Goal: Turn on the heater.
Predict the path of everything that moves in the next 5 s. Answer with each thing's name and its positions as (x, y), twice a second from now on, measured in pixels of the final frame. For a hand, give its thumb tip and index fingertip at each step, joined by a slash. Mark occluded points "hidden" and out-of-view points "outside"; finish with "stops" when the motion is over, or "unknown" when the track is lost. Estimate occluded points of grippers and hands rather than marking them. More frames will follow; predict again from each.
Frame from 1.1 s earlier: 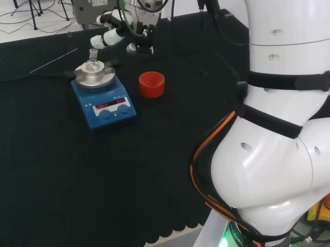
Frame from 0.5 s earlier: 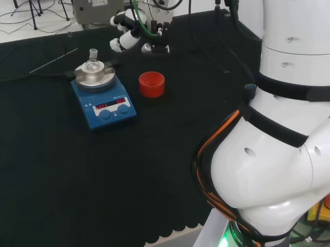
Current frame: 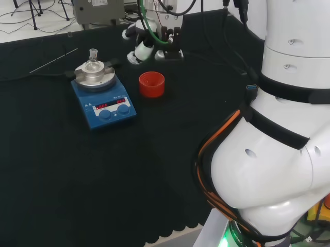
robot hand: (132, 59)/(125, 35) (145, 73)/(132, 52) (147, 84)/(133, 64) (146, 89)/(130, 71) (146, 92)/(127, 79) (141, 97)/(120, 87) (133, 103)/(112, 95) (128, 107)/(106, 100) (123, 112)/(100, 105) (124, 113)/(102, 107) (126, 113)/(104, 108)

